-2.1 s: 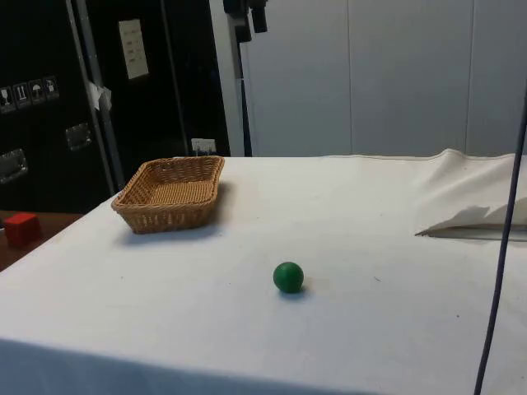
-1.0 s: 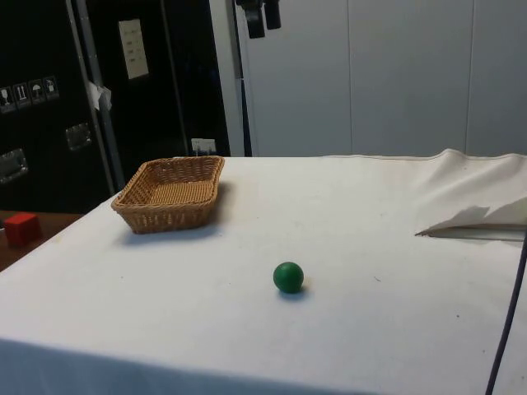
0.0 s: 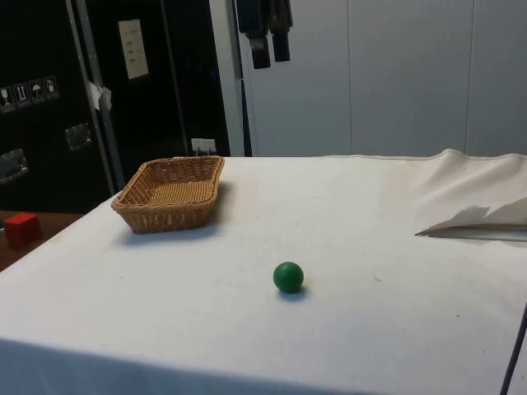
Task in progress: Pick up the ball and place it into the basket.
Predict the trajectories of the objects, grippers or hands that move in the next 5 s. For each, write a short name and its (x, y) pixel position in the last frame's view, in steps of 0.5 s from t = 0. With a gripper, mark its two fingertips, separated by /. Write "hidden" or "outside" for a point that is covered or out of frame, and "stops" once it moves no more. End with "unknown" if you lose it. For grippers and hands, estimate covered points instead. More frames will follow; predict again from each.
black two-finger gripper: (262, 66)/(282, 59) (262, 90)/(282, 82) (264, 120)/(283, 110) (262, 158)/(281, 143) (265, 188)/(285, 170) (270, 217)/(290, 197) (274, 242)/(294, 219) (276, 266)/(296, 240) (277, 284)/(296, 257) (279, 288)/(295, 264) (281, 292)/(293, 271)

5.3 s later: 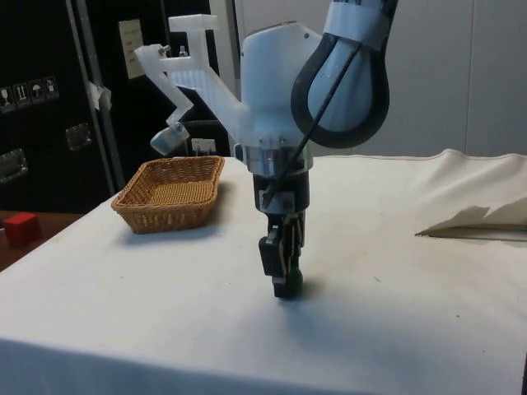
green ball: (287, 280) (277, 256) (267, 233) (251, 204) (224, 170) (192, 152) (164, 149) (157, 152) (165, 154) (169, 155) (170, 164)
black two-finger gripper: (282, 295)/(292, 275) (270, 271)/(282, 252) (259, 248)/(272, 230) (241, 218)/(256, 202) (213, 183)/(230, 169) (179, 165)/(198, 152) (151, 161)/(171, 149) (144, 163)/(164, 152) (153, 164)/(171, 154) (159, 165)/(175, 155) (160, 175)/(175, 165)

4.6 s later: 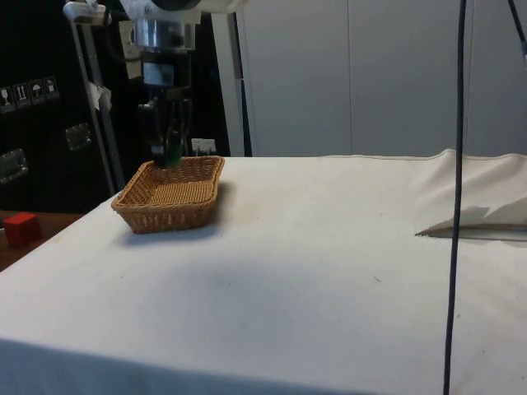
green ball: (170, 156) (170, 166) (173, 168) (180, 172) (184, 182) (189, 192) (193, 196) stops
black two-finger gripper: (160, 165)/(175, 156) (161, 178)/(175, 168) (165, 178)/(177, 168) (173, 182)/(186, 171) (176, 190)/(191, 178) (179, 198)/(196, 184) (177, 198)/(200, 180) (174, 181)/(197, 164) (174, 157)/(195, 142) (179, 134)/(200, 122) (187, 119)/(206, 109)

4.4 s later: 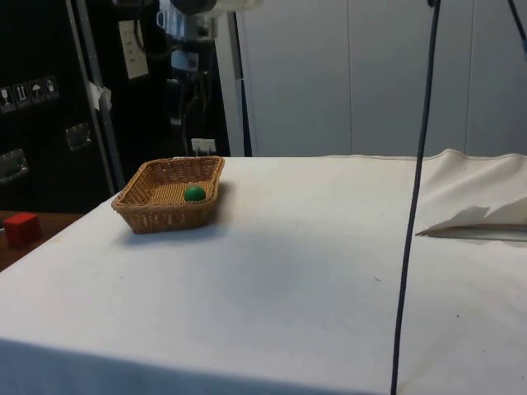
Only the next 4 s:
black two-finger gripper: (177, 137)/(198, 125) (185, 122)/(205, 112) (193, 108)/(211, 99) (199, 103)/(218, 94) (205, 102)/(227, 93) (211, 100)/(236, 92) (214, 92)/(240, 83) (215, 89)/(242, 78) (213, 87)/(241, 76)

